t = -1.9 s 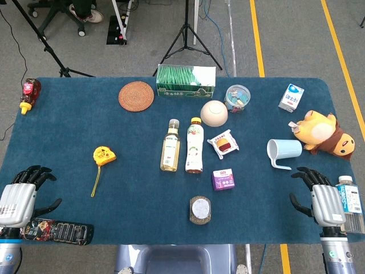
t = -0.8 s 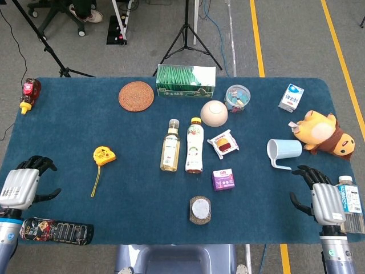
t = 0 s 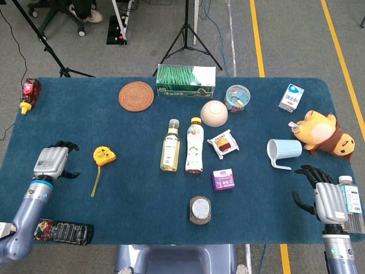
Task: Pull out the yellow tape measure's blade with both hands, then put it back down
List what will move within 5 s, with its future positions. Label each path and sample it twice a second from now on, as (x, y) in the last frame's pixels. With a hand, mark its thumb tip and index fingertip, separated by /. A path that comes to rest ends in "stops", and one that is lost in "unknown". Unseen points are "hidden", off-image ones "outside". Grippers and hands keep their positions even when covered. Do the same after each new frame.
yellow tape measure: (104, 156) (104, 156) (104, 156) (103, 154) (103, 154) (104, 153) (110, 150) (123, 150) (147, 156) (169, 159) (190, 159)
left hand: (79, 174)/(78, 150) (96, 168)/(97, 144) (100, 166)/(101, 142) (99, 164)/(101, 141) (100, 163)/(102, 140) (101, 163)/(104, 142) (106, 161)/(112, 140) (120, 162)/(128, 140) (142, 166)/(154, 145) (163, 170)/(179, 148) (183, 170)/(200, 148)
right hand: (294, 192)/(295, 171) (298, 193)/(300, 172) (300, 194)/(302, 173) (301, 195)/(304, 174) (304, 196)/(306, 175) (305, 195)/(308, 175) (302, 193)/(304, 172) (292, 190)/(294, 167) (268, 189)/(271, 160) (245, 187)/(248, 152) (234, 182)/(241, 143)

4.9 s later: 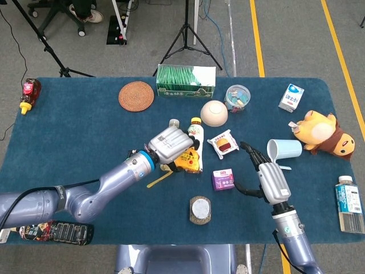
yellow tape measure: (186, 160) (203, 158) (215, 158) (226, 158) (226, 158) (224, 158) (223, 158) (217, 158) (213, 155) (210, 152) (205, 149)
left hand: (180, 170)/(197, 148) (198, 168)/(212, 146) (210, 169)/(223, 145) (219, 169)/(231, 145) (219, 170)/(232, 146) (218, 170)/(229, 146) (216, 170)/(227, 146) (209, 169)/(221, 145) (206, 167)/(217, 143) (203, 164)/(214, 140) (198, 160)/(209, 137)
right hand: (234, 183)/(240, 145) (232, 180)/(242, 136) (228, 176)/(241, 133) (225, 173)/(239, 130) (224, 170)/(239, 128) (226, 168)/(240, 127) (226, 168)/(241, 127) (230, 163)/(245, 127) (238, 158)/(244, 140) (245, 155)/(243, 152) (248, 154)/(245, 152)

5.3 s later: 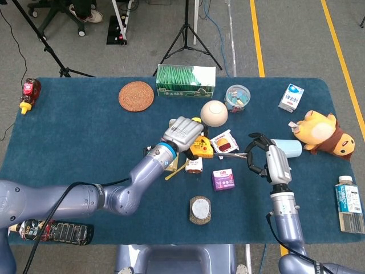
yellow tape measure: (201, 147) (188, 144) (165, 142) (149, 140) (137, 139) (133, 139) (140, 142) (142, 145) (129, 148) (106, 157) (97, 164)
left hand: (195, 158)/(206, 135) (181, 155)/(193, 133) (160, 153)/(171, 130) (143, 151)/(154, 128) (131, 150)/(143, 127) (127, 150)/(139, 127) (133, 152)/(145, 130) (134, 155)/(147, 133) (123, 159)/(134, 136) (100, 169)/(108, 146) (92, 175)/(99, 153)
right hand: (249, 154)/(246, 152) (253, 154)/(250, 152) (260, 155)/(258, 152) (267, 155)/(265, 152) (272, 156)/(270, 153) (274, 156)/(271, 153) (271, 154)/(265, 153) (264, 155)/(259, 149) (259, 160)/(260, 140) (265, 167)/(268, 141) (275, 168)/(280, 142)

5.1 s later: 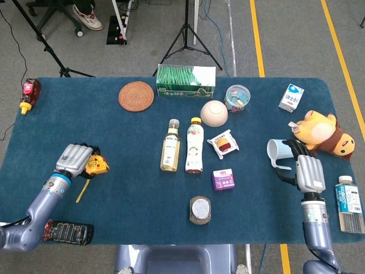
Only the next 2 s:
yellow tape measure: (96, 165) (102, 169) (106, 175) stops
left hand: (91, 176)/(98, 154) (92, 179)/(100, 153) (91, 171)/(95, 141) (67, 168)/(62, 152) (52, 190)/(44, 175)
right hand: (277, 168)/(282, 142) (282, 166)/(289, 139) (286, 166)/(295, 138) (283, 169)/(286, 151) (286, 181)/(287, 164)

